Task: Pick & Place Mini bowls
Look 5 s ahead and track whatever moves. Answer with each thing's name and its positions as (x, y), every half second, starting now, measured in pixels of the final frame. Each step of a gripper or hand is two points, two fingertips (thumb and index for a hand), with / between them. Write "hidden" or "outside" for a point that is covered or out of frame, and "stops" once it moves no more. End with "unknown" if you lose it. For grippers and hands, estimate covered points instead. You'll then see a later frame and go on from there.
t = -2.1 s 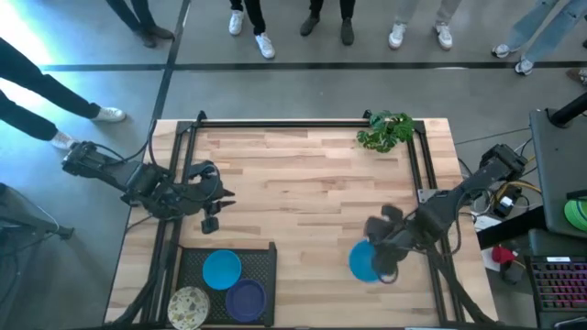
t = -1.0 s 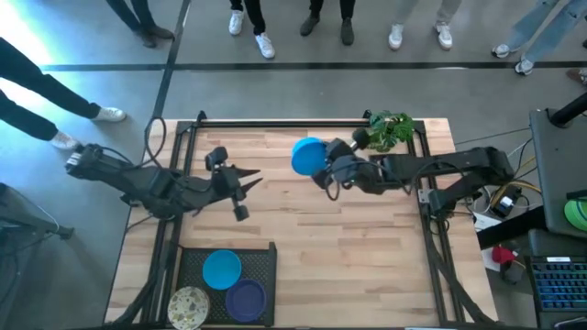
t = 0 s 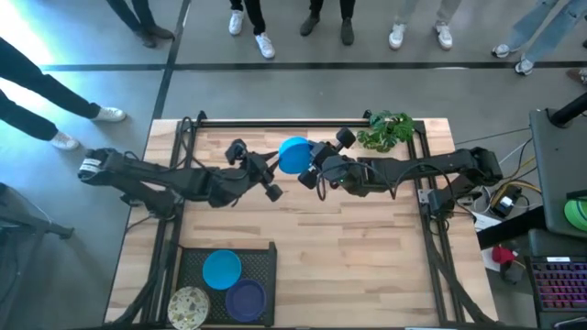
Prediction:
light blue bowl: (296, 155) (296, 152) (293, 153) (288, 156) (265, 174) (233, 212) (219, 240) (216, 258) (218, 262) (218, 267) (219, 268)
hand on the left: outside outside outside outside outside outside outside outside (86, 73)/(90, 82) (71, 86)/(74, 94) (37, 80)/(41, 88)
hand on the right: outside outside outside outside (4, 16)/(9, 19) (8, 22)/(14, 24) outside outside (78, 22)/(84, 27) (66, 22)/(72, 25) (44, 21)/(51, 25)
robot's left gripper: (276, 152)/(280, 157) (279, 149)/(283, 153) (279, 147)/(279, 147) (279, 147)/(279, 147) (257, 152)/(257, 152) (226, 196)/(226, 196) (219, 223)/(219, 223) (222, 237)/(222, 237) (223, 242)/(223, 242) (223, 248)/(223, 248) (223, 249)/(223, 249)
robot's right gripper: (309, 142)/(309, 142) (309, 142)/(309, 142) (308, 143)/(309, 141) (303, 153)/(308, 146) (301, 153)/(308, 144) (297, 158)/(303, 148) (294, 167)/(298, 159) (294, 198)/(293, 191) stops

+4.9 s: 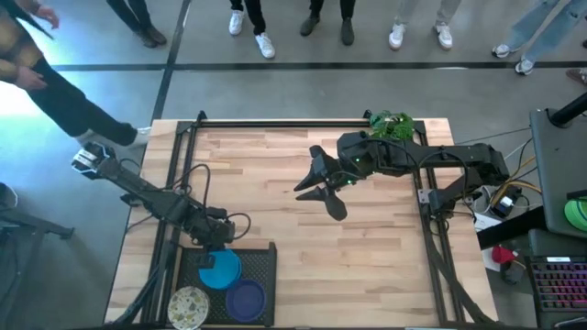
hand on the left: (42, 76)/(47, 84) (15, 98)/(16, 105) (21, 74)/(26, 81) (20, 78)/(25, 86) (19, 81)/(24, 92) outside outside outside outside outside outside
hand on the right: (50, 22)/(56, 27) (22, 16)/(29, 17) (34, 26)/(43, 27) (34, 24)/(42, 26) (34, 22)/(41, 25) (28, 24)/(36, 24) outside (40, 21)/(49, 21) (47, 35)/(54, 38) (42, 35)/(49, 39) outside
robot's left gripper: (223, 249)/(223, 249) (224, 248)/(223, 251) (228, 247)/(227, 252) (233, 234)/(233, 234) (226, 204)/(226, 204) (201, 184)/(201, 184) (180, 175)/(180, 175) (165, 167)/(165, 167) stops
robot's right gripper: (297, 198)/(295, 191) (297, 198)/(295, 191) (298, 197)/(296, 191) (312, 189)/(312, 189) (337, 182)/(337, 182) (356, 183)/(356, 183) (380, 184)/(380, 184) (400, 182)/(400, 182) (424, 179)/(424, 179) (441, 177)/(441, 177) (437, 177)/(437, 177)

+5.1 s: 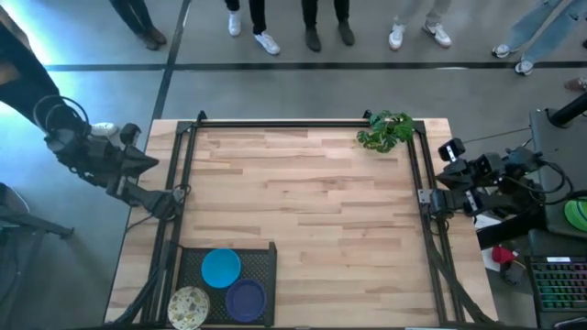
robot's left gripper: (165, 165)/(165, 165) (171, 169)/(171, 169) (185, 177)/(185, 177) (195, 184)/(195, 184) (194, 184)/(194, 184) (194, 184)/(194, 184) (202, 192)/(202, 192) (215, 204)/(215, 204) (221, 212)/(221, 212) (224, 217)/(224, 217) (227, 216)/(227, 216)
robot's right gripper: (436, 177)/(436, 177) (421, 180)/(421, 180) (403, 187)/(403, 187) (389, 194)/(389, 194) (382, 198)/(382, 198) (375, 204)/(374, 204) stops

